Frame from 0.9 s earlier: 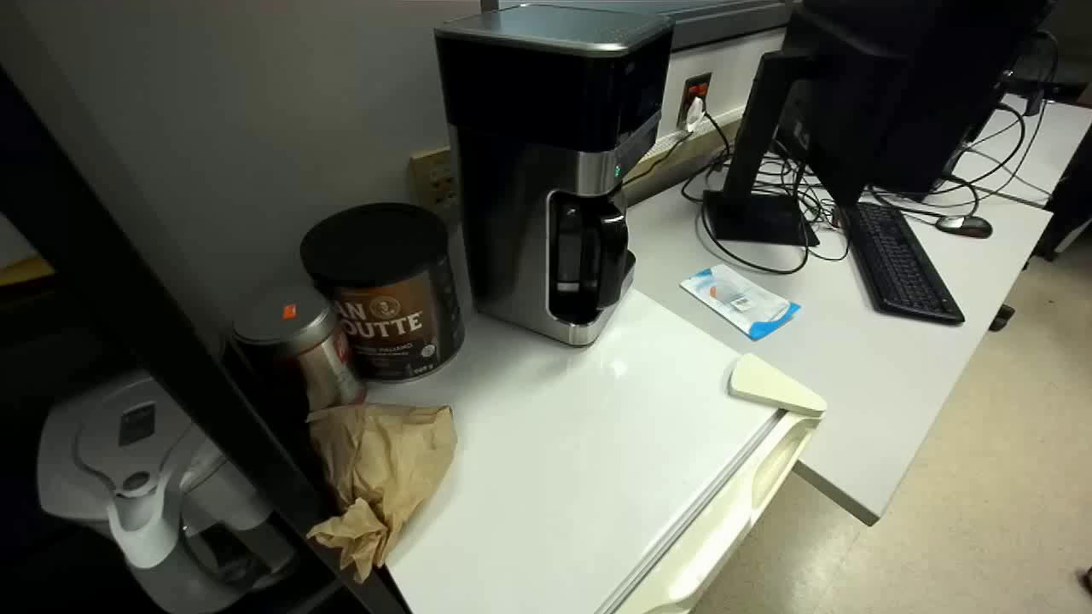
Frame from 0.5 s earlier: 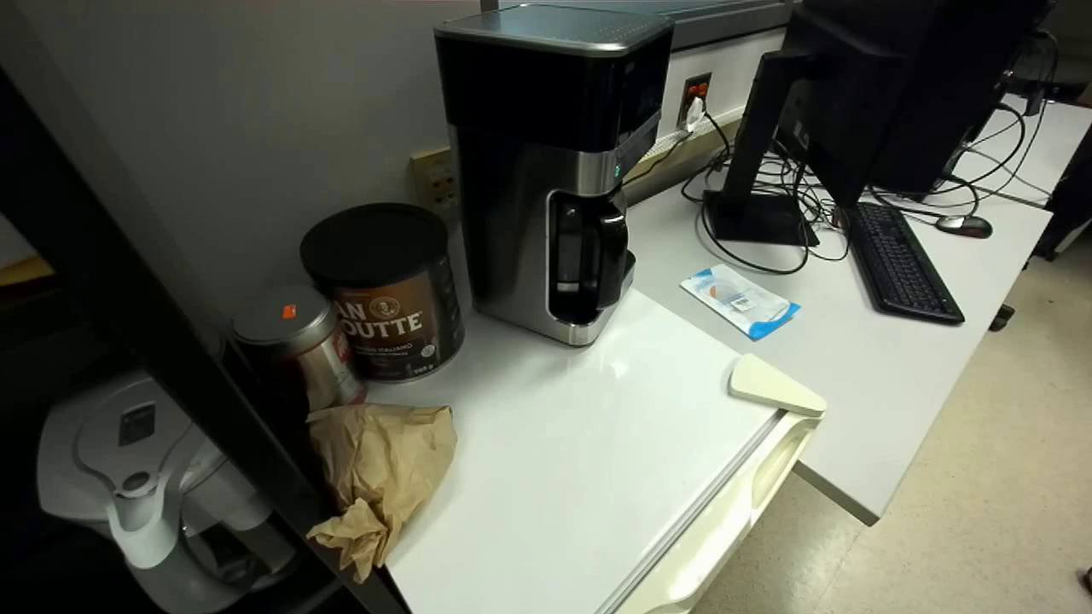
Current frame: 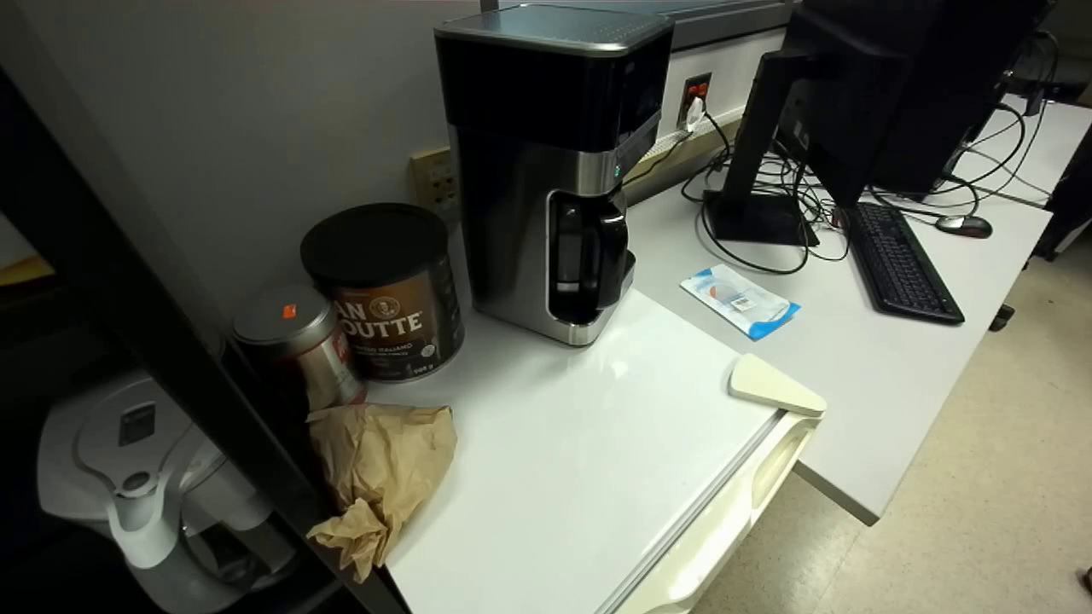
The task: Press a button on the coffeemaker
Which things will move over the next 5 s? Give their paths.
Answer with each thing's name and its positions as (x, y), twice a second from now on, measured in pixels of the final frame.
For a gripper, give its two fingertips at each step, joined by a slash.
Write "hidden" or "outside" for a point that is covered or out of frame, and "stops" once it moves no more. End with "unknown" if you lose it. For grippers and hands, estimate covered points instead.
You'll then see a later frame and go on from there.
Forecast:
gripper: outside outside (972, 4)/(1014, 66) (844, 47)/(854, 75) (777, 106)/(778, 107) (747, 118)/(747, 119) (724, 117)/(725, 118) (701, 120)/(701, 121) (681, 123)/(681, 124) (660, 125)/(660, 126) (659, 127)/(660, 128)

